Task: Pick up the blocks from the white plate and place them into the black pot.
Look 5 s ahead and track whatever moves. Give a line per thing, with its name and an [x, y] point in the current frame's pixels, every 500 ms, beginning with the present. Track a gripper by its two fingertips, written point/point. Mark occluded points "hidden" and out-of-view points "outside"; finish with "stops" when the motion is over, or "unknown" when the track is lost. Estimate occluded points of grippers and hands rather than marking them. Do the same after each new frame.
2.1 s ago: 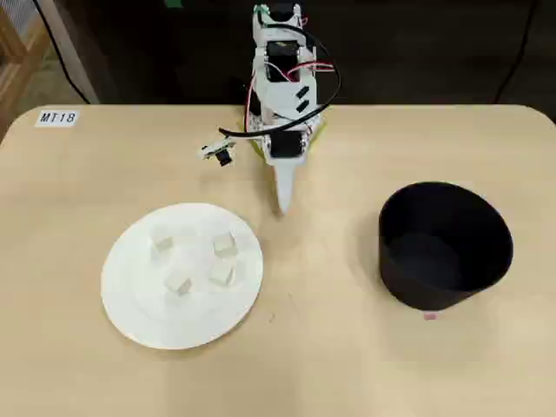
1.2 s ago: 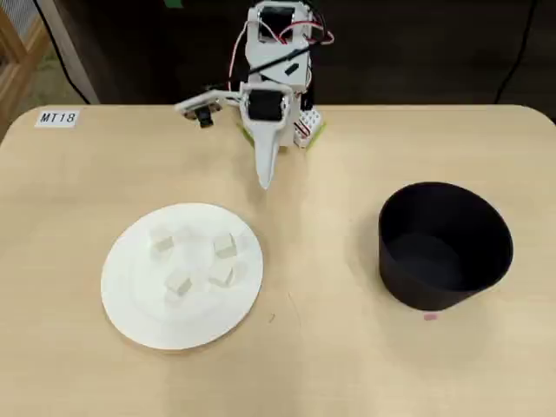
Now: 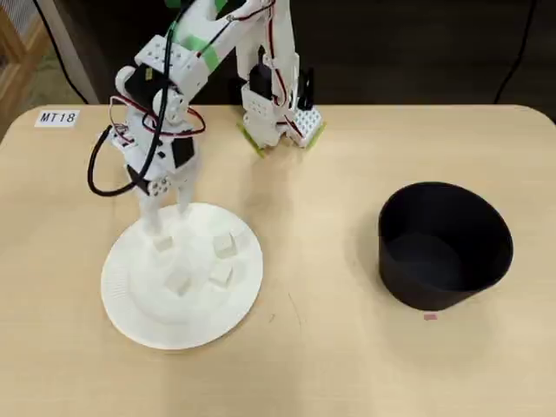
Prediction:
white cube: [162, 239] [163, 238] [155, 237] [182, 237] [391, 219] [447, 218] [451, 257] [453, 275] stops
gripper: [179, 211]/[158, 225] [172, 223]/[138, 245] [172, 235]/[160, 242] [149, 241]/[138, 246] [392, 228]/[401, 229] [442, 222]/[455, 221] [425, 223]/[459, 222] [269, 229]/[269, 229] [197, 247]/[197, 247] [184, 257]/[159, 289] [187, 260]/[162, 293]

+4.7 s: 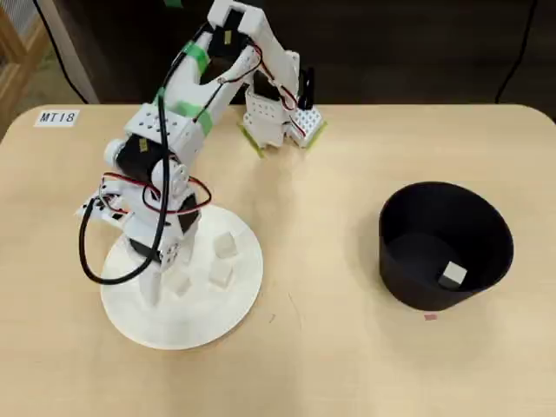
white cube: [453, 275] [453, 275] [453, 275] [453, 275] [453, 275] [443, 281] [430, 289] stops
white cube: [178, 283] [177, 281] [156, 282] [288, 242] [404, 221] [441, 236] [416, 266] [414, 270] stops
gripper: [184, 259]/[156, 298] [185, 266]/[175, 280] [160, 281]/[151, 292] [270, 252]/[270, 256] [452, 218]/[467, 216] [452, 228]/[491, 224] [413, 240]/[415, 240] [268, 243]/[268, 243] [230, 205]/[230, 205] [220, 193]/[218, 208] [220, 201]/[219, 203]

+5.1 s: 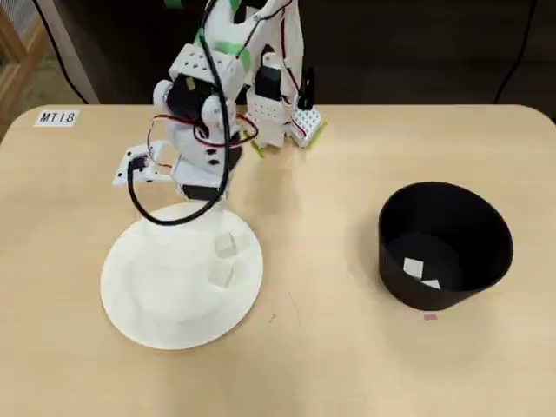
white cube: [224, 245] [224, 245] [224, 245] [224, 245] [224, 245] [221, 243] [217, 251] [339, 244] [442, 220] [448, 244] [448, 256]
gripper: [221, 203]/[221, 203] [223, 217]/[223, 217] [238, 226]/[235, 250] [232, 212]/[227, 245] [232, 215]/[230, 246] [224, 221]/[221, 251] [220, 230]/[218, 241] [328, 263]/[336, 268] [438, 221]/[455, 221] [437, 220]/[486, 219] [305, 243]/[305, 243]

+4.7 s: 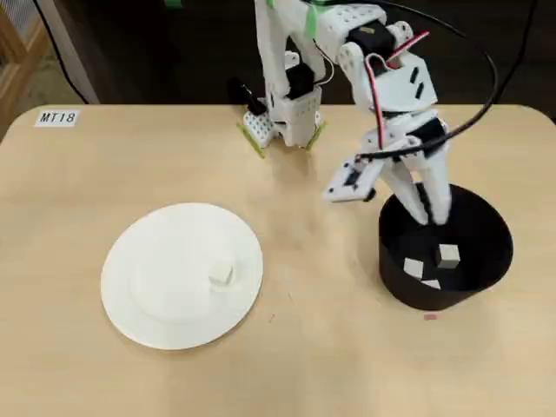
white cube: [448, 256] [448, 256] [448, 256] [448, 256] [448, 256] [448, 256] [448, 256] [448, 256] [449, 260] [451, 270] [451, 272]
white cube: [221, 274] [221, 274] [221, 274] [221, 274] [218, 273] [220, 272] [268, 267] [369, 250] [433, 241] [440, 244] [441, 244]
gripper: [422, 226]/[433, 226] [237, 247]/[237, 247] [226, 248]/[218, 266] [234, 238]/[219, 276] [228, 249]/[216, 277] [220, 265]/[215, 277] [312, 261]/[318, 265] [421, 245]/[435, 247] [432, 244]/[468, 245] [401, 244]/[401, 244] [296, 205]/[296, 205]

